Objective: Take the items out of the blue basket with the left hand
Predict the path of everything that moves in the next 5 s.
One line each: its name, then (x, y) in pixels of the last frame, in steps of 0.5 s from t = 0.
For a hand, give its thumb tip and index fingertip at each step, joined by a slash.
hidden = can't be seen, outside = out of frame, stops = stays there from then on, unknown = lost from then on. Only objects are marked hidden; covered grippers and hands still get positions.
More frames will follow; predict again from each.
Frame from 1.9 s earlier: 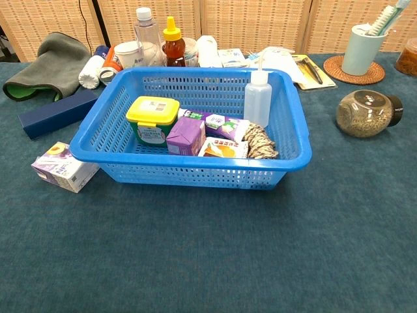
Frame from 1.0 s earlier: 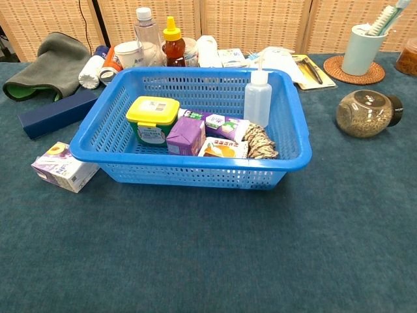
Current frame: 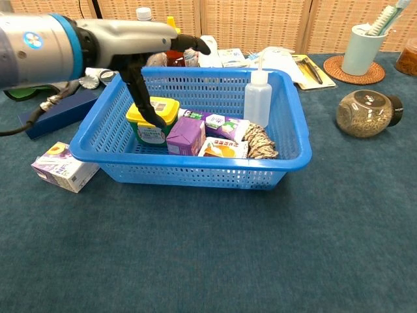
purple carton: (186, 138) (186, 138) (186, 138) (187, 138) (186, 137) (186, 116) (157, 67) (86, 85) (54, 107) (71, 118) (76, 117)
five-fingered robot hand: (163, 126)/(208, 52) (173, 138)/(212, 74) (178, 152)/(212, 100) (179, 156)/(209, 119) (183, 152)/(205, 124) (186, 126)/(203, 100) (155, 76)/(168, 47) (84, 93)/(94, 65) (48, 110)/(59, 81) (63, 109)/(80, 52) (112, 104)/(135, 32)

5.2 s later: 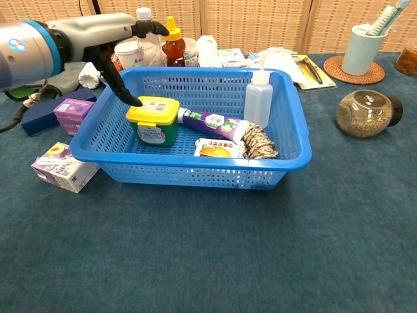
green tub with yellow lid: (153, 121) (153, 121) (153, 122) (155, 125) (148, 100) (116, 65) (29, 87) (5, 123) (20, 138) stops
five-fingered robot hand: (141, 104)/(167, 34) (157, 129)/(184, 65) (158, 142)/(186, 89) (164, 139)/(182, 106) (159, 111)/(174, 81) (130, 77)/(145, 42) (43, 99)/(59, 65) (6, 129)/(24, 101) (25, 132)/(38, 88) (36, 107)/(48, 30) (104, 92)/(134, 13)

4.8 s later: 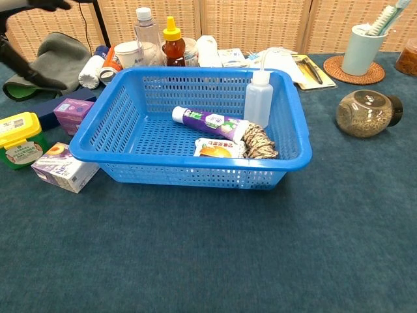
purple toothpaste tube: (212, 123) (212, 123) (212, 123) (212, 123) (212, 123) (212, 123) (212, 123) (211, 122) (204, 114) (197, 109) (194, 108)
five-fingered robot hand: (65, 87)/(90, 1) (162, 100)/(200, 31) (191, 115)/(219, 73) (205, 125)/(223, 100) (209, 111)/(225, 86) (211, 121)/(226, 96) (213, 136)/(231, 112) (217, 140)/(234, 115) (221, 126)/(233, 99) (213, 120)/(224, 90) (211, 116)/(221, 87)

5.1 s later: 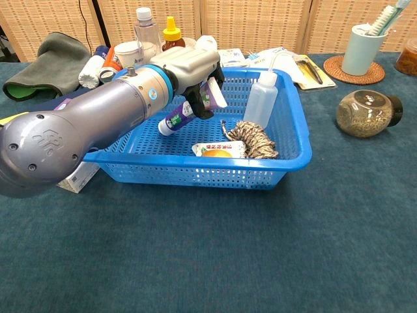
purple toothpaste tube: (194, 108) (194, 94) (167, 38) (71, 11) (13, 47) (13, 92) (18, 106) stops
five-fingered robot hand: (212, 115)/(221, 87) (214, 102)/(222, 74) (192, 41)/(200, 21) (97, 4)/(104, 0) (37, 40)/(36, 9) (41, 74)/(47, 37) (57, 58)/(65, 8) (102, 34)/(113, 19) (159, 82)/(191, 22) (208, 126)/(255, 65) (221, 144)/(258, 105)

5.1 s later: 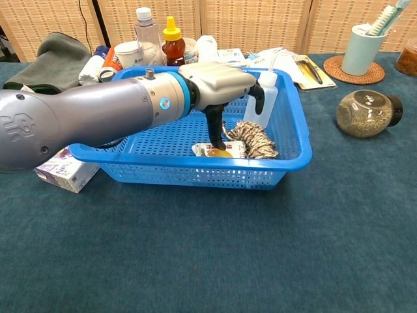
bundle of braided rope: (255, 142) (255, 142) (255, 142) (247, 144) (240, 140) (237, 112) (143, 0) (57, 31) (69, 71) (97, 79) (97, 79)
white and orange snack packet: (220, 156) (220, 156) (220, 156) (209, 158) (205, 156) (208, 155) stops
five-fingered robot hand: (224, 148)/(259, 113) (242, 155)/(273, 122) (248, 153)/(274, 125) (240, 156)/(257, 136) (237, 146)/(248, 128) (231, 113)/(238, 91) (137, 0)/(149, 0) (55, 35)/(53, 12) (58, 62)/(59, 27) (98, 74)/(111, 17) (153, 118)/(194, 59)

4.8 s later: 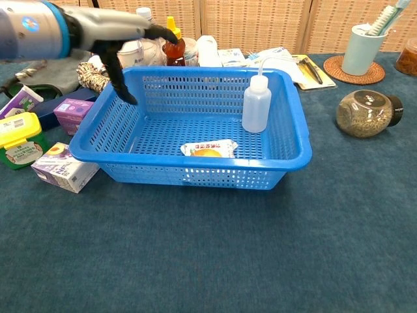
white and orange snack packet: (209, 155) (209, 155) (209, 155) (209, 155) (209, 155) (209, 155) (209, 155) (210, 147) stops
five-fingered robot hand: (136, 103)/(177, 42) (179, 142)/(220, 85) (189, 157)/(234, 107) (194, 162)/(237, 118) (204, 156)/(240, 100) (202, 155)/(238, 97) (198, 164)/(244, 117) (202, 149)/(237, 97) (207, 140)/(242, 85) (186, 158)/(229, 106) (192, 163)/(233, 118)

